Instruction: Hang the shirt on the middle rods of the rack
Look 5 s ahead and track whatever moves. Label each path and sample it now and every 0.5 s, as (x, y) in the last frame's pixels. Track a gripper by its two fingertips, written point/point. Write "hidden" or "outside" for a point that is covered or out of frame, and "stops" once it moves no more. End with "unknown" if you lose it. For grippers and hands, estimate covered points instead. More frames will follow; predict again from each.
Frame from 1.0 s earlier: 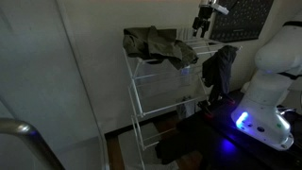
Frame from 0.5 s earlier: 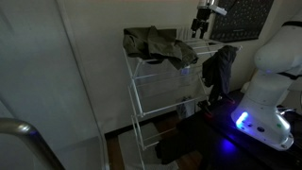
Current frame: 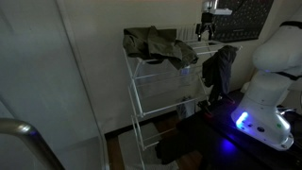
dark gray shirt: (219, 71) (219, 71) (219, 71) (219, 71) (219, 70) (219, 70) (217, 64) (214, 55) (212, 40) (207, 34) (201, 34)
gripper: (209, 40)/(199, 41) (220, 43)/(209, 44) (227, 47)/(216, 49) (228, 53)/(217, 55) (225, 57)/(221, 58) (220, 53)/(219, 54) (212, 42)/(212, 42) (208, 25)/(207, 25) (203, 9)/(203, 9) outside outside

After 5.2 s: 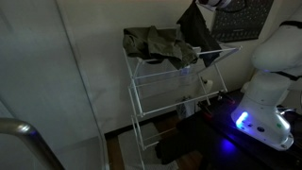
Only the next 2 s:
dark gray shirt: (199, 34) (198, 38) (199, 41) (199, 47) (198, 59)
gripper: (194, 2)/(193, 2) (196, 7)/(196, 7) (201, 16)/(196, 15) (203, 22)/(193, 19) (202, 19)/(191, 17)

